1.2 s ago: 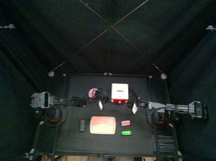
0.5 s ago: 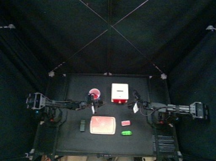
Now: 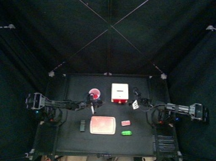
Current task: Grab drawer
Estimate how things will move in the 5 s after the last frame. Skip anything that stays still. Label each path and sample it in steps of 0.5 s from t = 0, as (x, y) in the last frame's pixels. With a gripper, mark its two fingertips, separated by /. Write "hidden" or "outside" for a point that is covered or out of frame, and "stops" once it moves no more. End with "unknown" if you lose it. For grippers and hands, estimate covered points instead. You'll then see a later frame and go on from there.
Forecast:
left gripper: (105, 103)/(105, 102) (105, 103)/(105, 102) (105, 103)/(105, 102) (107, 100)/(107, 98) (112, 93)/(113, 87) (115, 88)/(117, 83) (116, 88)/(118, 83) (116, 88)/(118, 84) (116, 90)/(118, 85) (115, 94)/(119, 87) (114, 96)/(119, 88)
right gripper: (129, 105)/(129, 103) (129, 101)/(129, 99) (130, 101)/(130, 99) (132, 105)/(132, 103) (131, 106)/(131, 103) (128, 108)/(127, 103) (125, 108)/(123, 104) (123, 108)/(121, 103) (121, 108)/(120, 103) (120, 107)/(119, 103) (120, 106)/(119, 102)

